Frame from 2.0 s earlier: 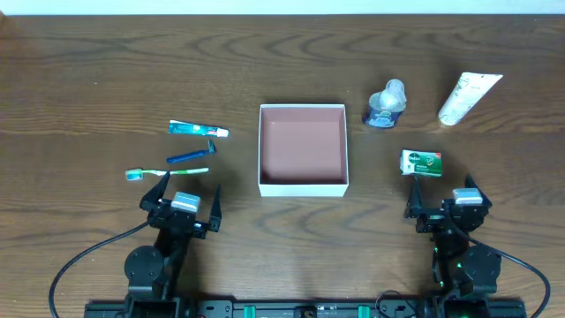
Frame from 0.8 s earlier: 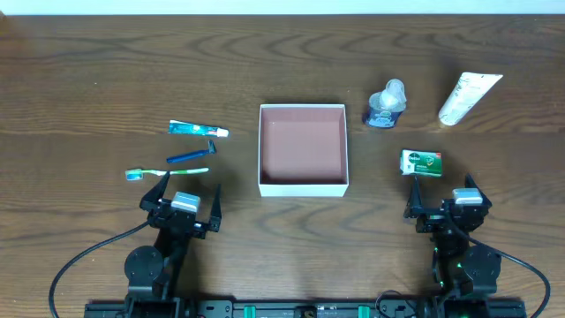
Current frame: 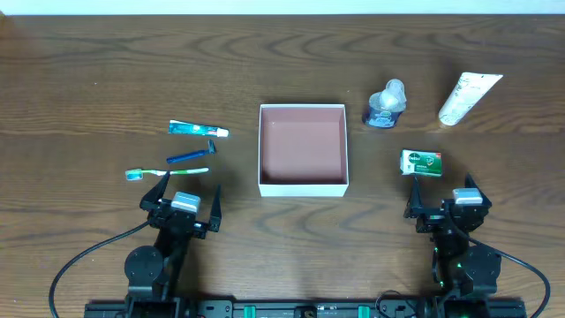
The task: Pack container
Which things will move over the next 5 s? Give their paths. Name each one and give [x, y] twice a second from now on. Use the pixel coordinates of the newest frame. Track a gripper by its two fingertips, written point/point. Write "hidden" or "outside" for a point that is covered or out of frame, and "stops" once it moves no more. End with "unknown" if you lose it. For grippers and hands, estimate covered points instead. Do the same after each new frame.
robot's right gripper: [415, 177]/[465, 176] [415, 177]/[465, 175] [392, 184]/[438, 165] [399, 139]/[448, 115] [412, 92]/[455, 92] [476, 62]/[526, 70] [488, 64]/[529, 73] [466, 68]/[500, 70] [469, 71]/[485, 72] [480, 76]/[481, 76] [493, 80]/[493, 80]

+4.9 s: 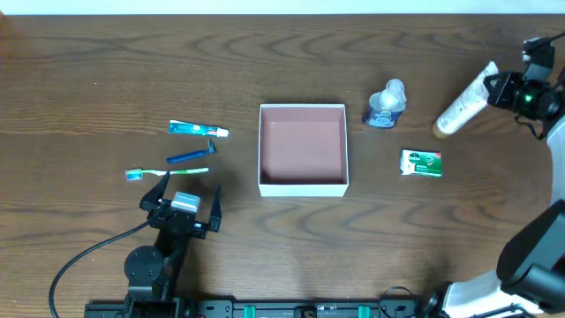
white lotion tube: [466, 100] [432, 89] [387, 84] [293, 100] [276, 94] [274, 97] [273, 99] [271, 100] [272, 102] stops
robot's right gripper: [488, 79]/[488, 79] [530, 49]/[530, 49] [389, 55]/[389, 55] [294, 73]/[294, 73] [270, 76]/[270, 76] [272, 77]/[272, 77] [268, 80]/[268, 80] [256, 79]/[277, 75] [258, 88]/[275, 84] [269, 93]/[279, 91] [270, 94]/[276, 94]

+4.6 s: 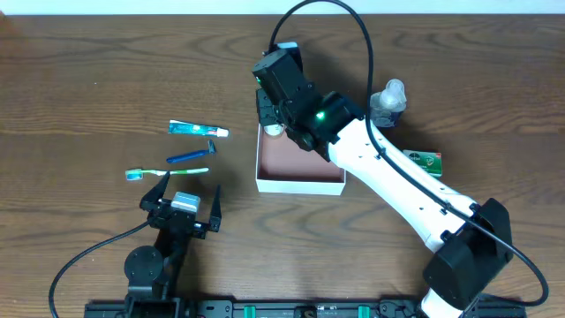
robot's right gripper: [269, 94]/[279, 93] [270, 95]/[275, 95] [266, 99]/[266, 99] [258, 98]/[272, 101] [264, 81]/[296, 82] [376, 50]/[413, 50] [375, 84]/[408, 77] [373, 92]/[398, 87] [373, 92]/[398, 87] [372, 93]/[399, 88] [375, 98]/[393, 95]

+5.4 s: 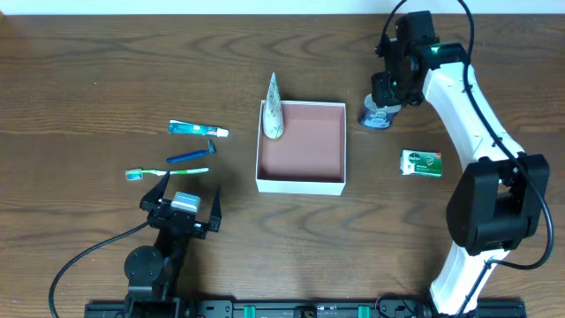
clear pump bottle with blue label: [381, 107] [381, 107] [382, 106] [386, 108] [389, 110] [367, 83] [339, 90] [312, 98] [308, 104] [304, 109] [302, 111]
robot's right gripper: [376, 97]/[393, 94] [374, 97]/[396, 93] [377, 93]/[395, 90] [382, 90]/[393, 88] [386, 86]/[395, 84] [349, 55]/[358, 51] [311, 74]/[319, 71] [303, 75]/[311, 72] [301, 81]/[308, 78] [295, 85]/[302, 82] [293, 88]/[300, 85]

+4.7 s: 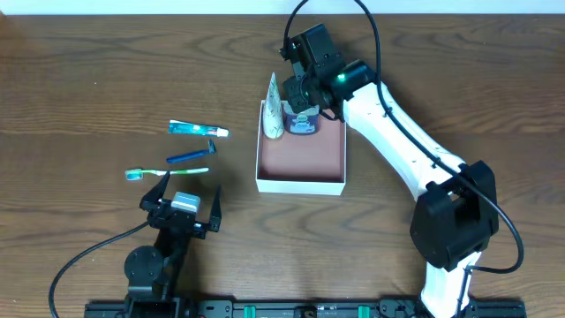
robot's right gripper: [294, 90]/[301, 86] [293, 88]/[300, 85] [293, 89]/[300, 86] [294, 94]/[301, 91] [286, 93]/[306, 85] [311, 64]/[348, 53] [432, 100]/[481, 117] [410, 148]/[435, 175] [410, 156]/[427, 185] [418, 158]/[438, 184] [422, 138]/[447, 157]

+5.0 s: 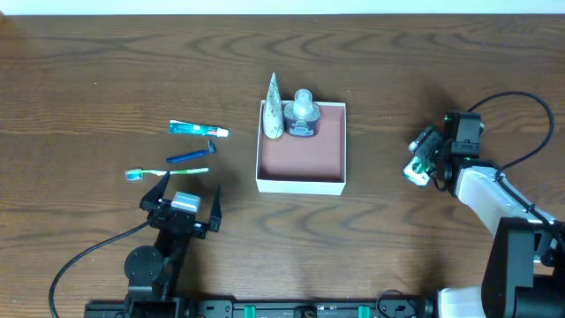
green and white soap bar: [423, 164] [420, 157] [417, 150] [405, 139] [359, 118] [338, 121] [329, 125] [321, 154] [318, 162] stops
robot's right gripper: [422, 138]/[447, 157] [415, 161]/[437, 178] [416, 156]/[432, 166] [400, 129]/[417, 137] [341, 120]/[357, 120] [325, 123]/[342, 123] [319, 125]/[336, 127] [312, 121]/[339, 126] [308, 126]/[334, 131] [361, 114]/[400, 122] [445, 132]/[483, 159]

